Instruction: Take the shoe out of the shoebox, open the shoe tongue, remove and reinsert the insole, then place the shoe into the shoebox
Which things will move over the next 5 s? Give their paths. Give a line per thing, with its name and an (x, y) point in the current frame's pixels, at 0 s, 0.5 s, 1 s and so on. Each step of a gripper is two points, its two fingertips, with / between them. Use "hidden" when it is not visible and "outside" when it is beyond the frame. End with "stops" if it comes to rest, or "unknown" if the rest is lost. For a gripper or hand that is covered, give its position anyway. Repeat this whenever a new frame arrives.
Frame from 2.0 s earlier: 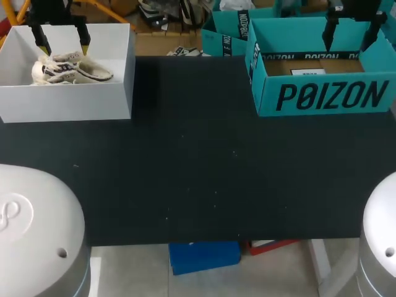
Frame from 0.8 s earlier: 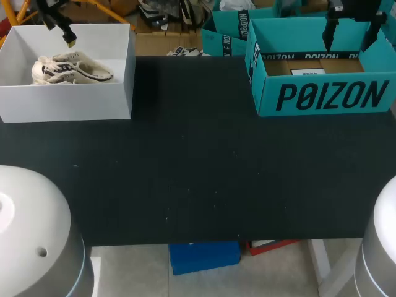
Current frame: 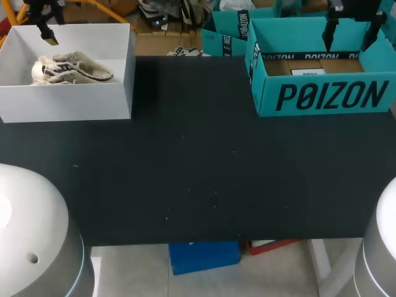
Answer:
black and white canvas sneaker: (67, 87) (67, 87) (67, 87) (67, 87) (67, 87) (67, 87) (67, 88) (66, 86) (64, 74) (67, 59) (84, 55)
robot's left gripper: (62, 24)/(56, 43) (55, 42)/(50, 49) (61, 64)/(56, 72) (64, 68)/(60, 76) (68, 74)/(65, 81) (71, 80)/(69, 85) (70, 88)/(68, 93) (71, 85)/(70, 85) (66, 73)/(66, 74) (67, 48)/(66, 48) (82, 40)/(82, 41)

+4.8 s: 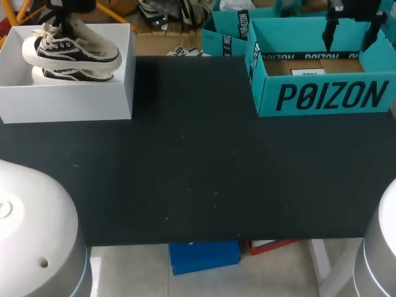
black and white canvas sneaker: (71, 49) (103, 65) (138, 102) (163, 134) (166, 143) (170, 153) (172, 159) stops
robot's left gripper: (72, 40)/(72, 41) (102, 47)/(101, 47) (142, 94)/(142, 95) (164, 124)/(163, 124) (171, 143)/(171, 144) (174, 144)/(173, 150) (176, 107)/(169, 125) (143, 86)/(134, 106) (106, 95)/(95, 118) (97, 97)/(87, 121) (97, 97)/(87, 122)

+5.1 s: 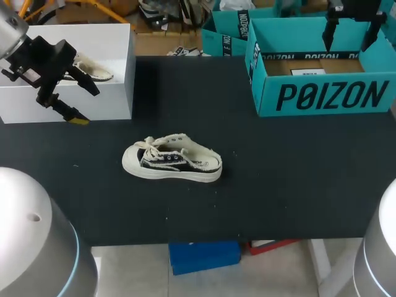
robot's right gripper: (328, 51)/(360, 50) (305, 62)/(334, 55) (279, 108)/(300, 88) (286, 114)/(298, 87) (257, 126)/(267, 98) (233, 142)/(241, 113) (227, 147)/(234, 118) (223, 149)/(230, 122) (213, 158)/(221, 131) (204, 168)/(213, 142) (200, 174)/(209, 149)

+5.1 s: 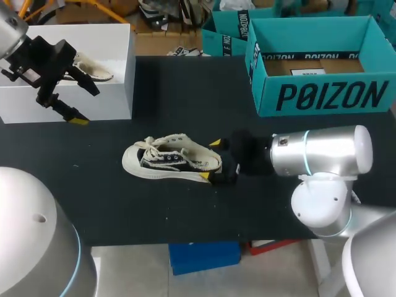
robot's left gripper: (97, 97)/(87, 122) (97, 97)/(87, 122) (97, 97)/(87, 122) (97, 97)/(87, 122) (97, 97)/(87, 122) (97, 97)/(87, 122) (97, 97)/(87, 122) (112, 108)/(108, 133) (120, 111)/(116, 137) (123, 111)/(129, 136) (130, 113)/(151, 129)
robot's right gripper: (200, 175)/(208, 150) (198, 177)/(206, 153) (196, 178)/(204, 155) (196, 179)/(203, 156) (194, 181)/(201, 158) stops

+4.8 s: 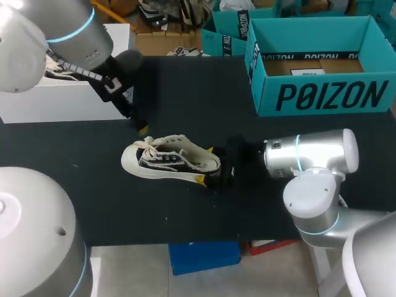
robot's left gripper: (129, 112)/(144, 132) (127, 115)/(155, 126) (135, 125)/(164, 136) (155, 133)/(184, 146) (161, 140)/(189, 155) (159, 147)/(182, 162) (171, 152)/(174, 154) (176, 139)/(177, 140) (160, 131)/(160, 131) (138, 135)/(139, 135) (129, 141)/(130, 141)

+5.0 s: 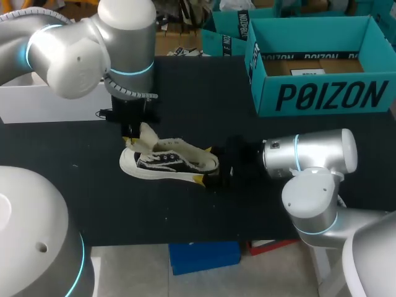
robot's left gripper: (129, 141)/(130, 141) (124, 141)/(131, 142) (132, 123)/(158, 133) (153, 125)/(160, 132) (158, 126)/(158, 126) (158, 127)/(158, 127) (168, 137)/(168, 137) (168, 141)/(168, 141) (172, 144)/(172, 144) (177, 154)/(177, 154) (180, 166)/(180, 166)

